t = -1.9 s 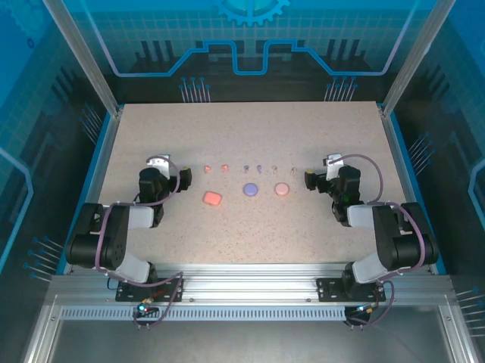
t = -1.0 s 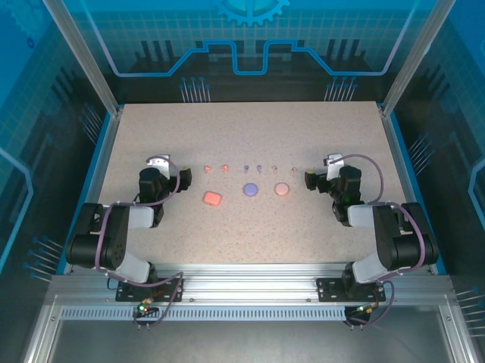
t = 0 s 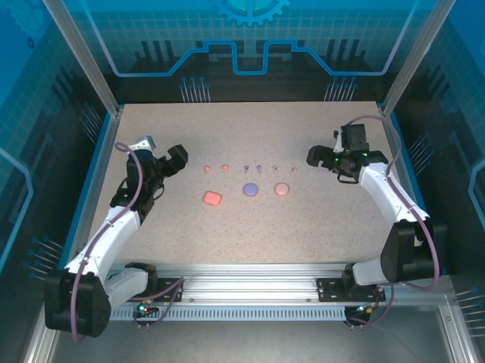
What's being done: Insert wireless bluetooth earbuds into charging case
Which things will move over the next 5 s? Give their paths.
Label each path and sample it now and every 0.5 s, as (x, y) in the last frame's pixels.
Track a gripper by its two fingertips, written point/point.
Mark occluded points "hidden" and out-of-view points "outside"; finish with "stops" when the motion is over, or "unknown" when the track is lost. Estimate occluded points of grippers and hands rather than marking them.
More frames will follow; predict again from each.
robot's left gripper: (156, 158)/(178, 147) (178, 176)/(201, 165) (184, 177)/(206, 167) (187, 174)/(209, 164) (196, 172)/(218, 164) (205, 175)/(229, 168) (223, 184)/(245, 178) (247, 196)/(266, 192) (264, 200)/(278, 198) (277, 191)/(286, 190) (280, 189)/(286, 187)
robot's right gripper: (316, 157)/(339, 165) (286, 180)/(308, 193) (277, 177)/(296, 190) (279, 183)/(294, 194) (280, 184)/(294, 194) (280, 186)/(291, 194) (281, 186)/(290, 194) (281, 190)/(290, 197) (281, 186)/(290, 194) stops

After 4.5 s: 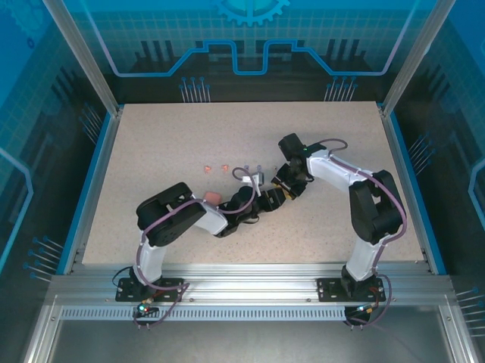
round pink charging case: (283, 191) (280, 193) (278, 194) (276, 195) (267, 191) (269, 192) (267, 192) (267, 185) (267, 183) stops
robot's left gripper: (277, 192)/(286, 190) (280, 189)/(286, 187) (281, 187)/(285, 186) (274, 192)/(277, 192) (265, 187)/(268, 187) (267, 189)/(270, 189) (266, 189)/(268, 189) (265, 181)/(268, 181) (266, 179)/(268, 179) stops
robot's right gripper: (280, 185)/(289, 193) (281, 185)/(290, 194) (279, 182)/(291, 194) (301, 158)/(317, 175) (289, 177)/(304, 184) (275, 182)/(290, 187) (275, 188)/(289, 192) (283, 189)/(296, 194) (291, 181)/(309, 189) (283, 182)/(290, 187) (278, 183)/(283, 185)

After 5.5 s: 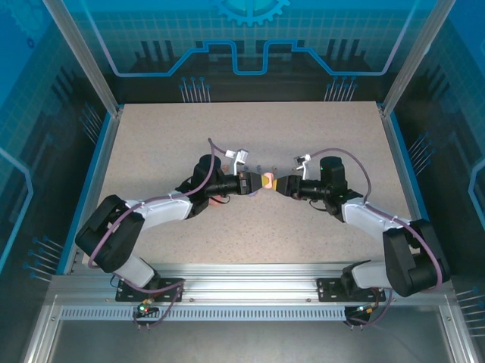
round pink charging case: (268, 180) (268, 179) (269, 178) (275, 165) (274, 157) (268, 173) (267, 176) stops
robot's left gripper: (266, 177)/(268, 177) (266, 176)/(268, 176) (261, 174)/(270, 174) (234, 145)/(252, 145) (235, 123)/(254, 130) (246, 160)/(259, 167) (254, 175)/(264, 180) (261, 175)/(267, 179) (263, 178)/(268, 181) stops
robot's right gripper: (273, 182)/(277, 184) (271, 181)/(273, 182) (273, 179)/(273, 179) (282, 166)/(282, 166) (282, 157)/(282, 157) (277, 170)/(277, 170) (277, 172)/(277, 172) (275, 175)/(275, 175) stops

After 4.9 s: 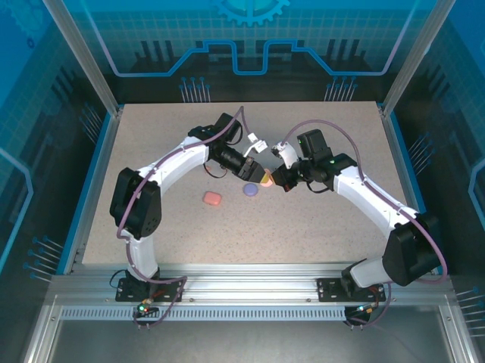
round pink charging case: (267, 178) (267, 178) (267, 178) (268, 178) (268, 177) (256, 167) (253, 156) (242, 137) (236, 127) stops
robot's left gripper: (265, 180)/(268, 182) (265, 181)/(268, 183) (265, 181)/(268, 183) (266, 180)/(268, 182) (267, 179)/(269, 181) (256, 168)/(259, 170) (250, 154)/(253, 157) (239, 134)/(244, 137) (234, 127)/(238, 130) stops
robot's right gripper: (275, 175)/(275, 175) (275, 175)/(275, 175) (275, 175)/(275, 175) (275, 175)/(275, 175) (276, 173)/(283, 170) (295, 161)/(314, 160) (293, 165)/(311, 170) (278, 155)/(296, 159) (274, 162)/(285, 163) (272, 164)/(281, 165) (274, 165)/(282, 166)

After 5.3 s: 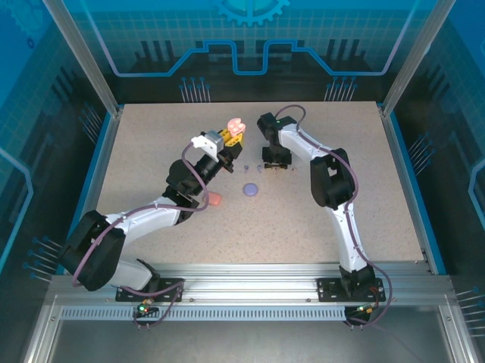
round pink charging case: (236, 127) (236, 127) (237, 128) (239, 130) (240, 132) (242, 134) (246, 138) (250, 142) stops
small pink earbud: (275, 169) (275, 169) (275, 169) hidden hidden hidden hidden (250, 138) (249, 139) hidden hidden
robot's left gripper: (234, 128)/(239, 130) (235, 128)/(239, 130) (235, 128)/(240, 131) (237, 128)/(241, 131) (239, 131)/(243, 134) (240, 133)/(244, 137) (248, 141)/(252, 145) stops
robot's right gripper: (274, 166)/(281, 167) (274, 168)/(280, 169) (274, 168)/(279, 168) (276, 168)/(278, 168) (282, 148)/(284, 148) (287, 121)/(289, 121) (265, 126)/(267, 125) (257, 134)/(259, 133) (255, 137)/(256, 136) (256, 138)/(257, 137) (253, 142)/(256, 140)

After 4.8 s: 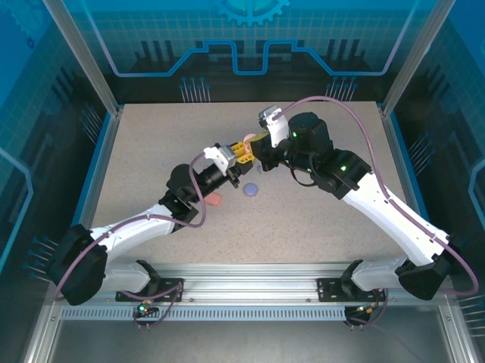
robot's right gripper: (255, 139)/(256, 138) (251, 142)/(268, 133) (304, 110)/(325, 117) (294, 153)/(307, 161) (292, 160)/(302, 167) (292, 165)/(301, 171) (293, 168)/(300, 173) (294, 169)/(300, 172) (295, 169)/(298, 171) (302, 169)/(304, 170) (299, 134)/(302, 135)

